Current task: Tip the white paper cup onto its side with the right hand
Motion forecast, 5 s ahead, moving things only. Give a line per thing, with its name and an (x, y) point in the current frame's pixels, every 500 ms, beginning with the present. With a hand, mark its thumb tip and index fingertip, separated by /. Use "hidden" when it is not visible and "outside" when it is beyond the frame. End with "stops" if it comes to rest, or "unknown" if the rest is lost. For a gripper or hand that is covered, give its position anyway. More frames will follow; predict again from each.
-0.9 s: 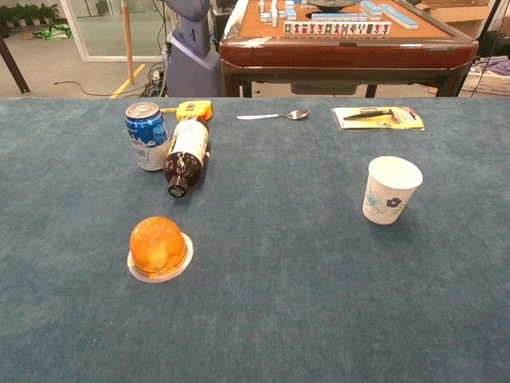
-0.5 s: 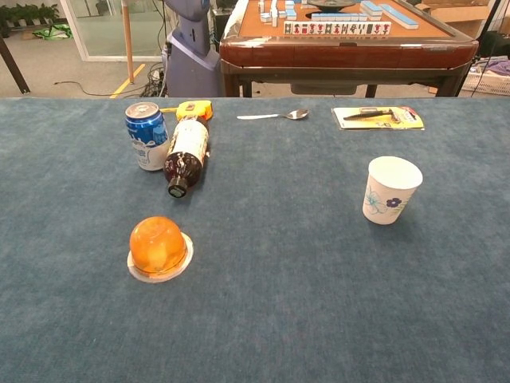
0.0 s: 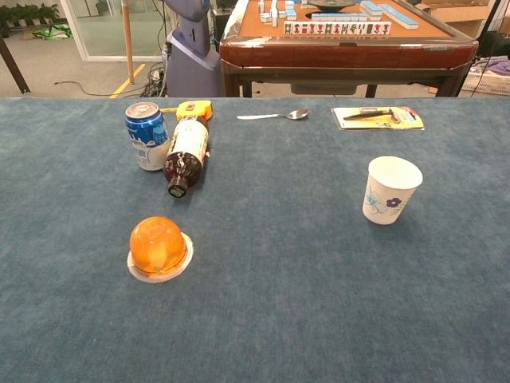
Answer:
white floral paper cup: (390, 190) (390, 190) (390, 190) (390, 190) (390, 190) (391, 190) (392, 190) (391, 182) (402, 194) (417, 197) (426, 199)
right robot hand: outside (508, 144)/(479, 90) (461, 175)/(424, 119) (424, 197)/(383, 141) (406, 204)/(368, 150) (394, 205)/(362, 156) (392, 204)/(374, 167) (392, 194)/(379, 161) (409, 202)/(396, 172) (443, 203)/(420, 161) (452, 197)/(419, 149)

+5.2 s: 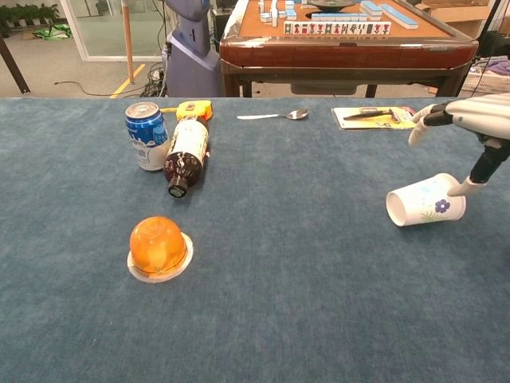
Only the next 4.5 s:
white floral paper cup: (427, 200) (430, 203) (432, 206) (436, 208) (414, 191) (415, 196) (417, 205) (423, 207) (428, 211) (428, 211)
right robot hand: (449, 193)/(412, 144) (430, 218)/(394, 172) (419, 229)/(390, 193) (417, 229)/(398, 198) (396, 198)/(383, 165) (403, 196)/(391, 165) (411, 207)/(396, 173) (432, 212)/(410, 169) (469, 209)/(439, 141) outside

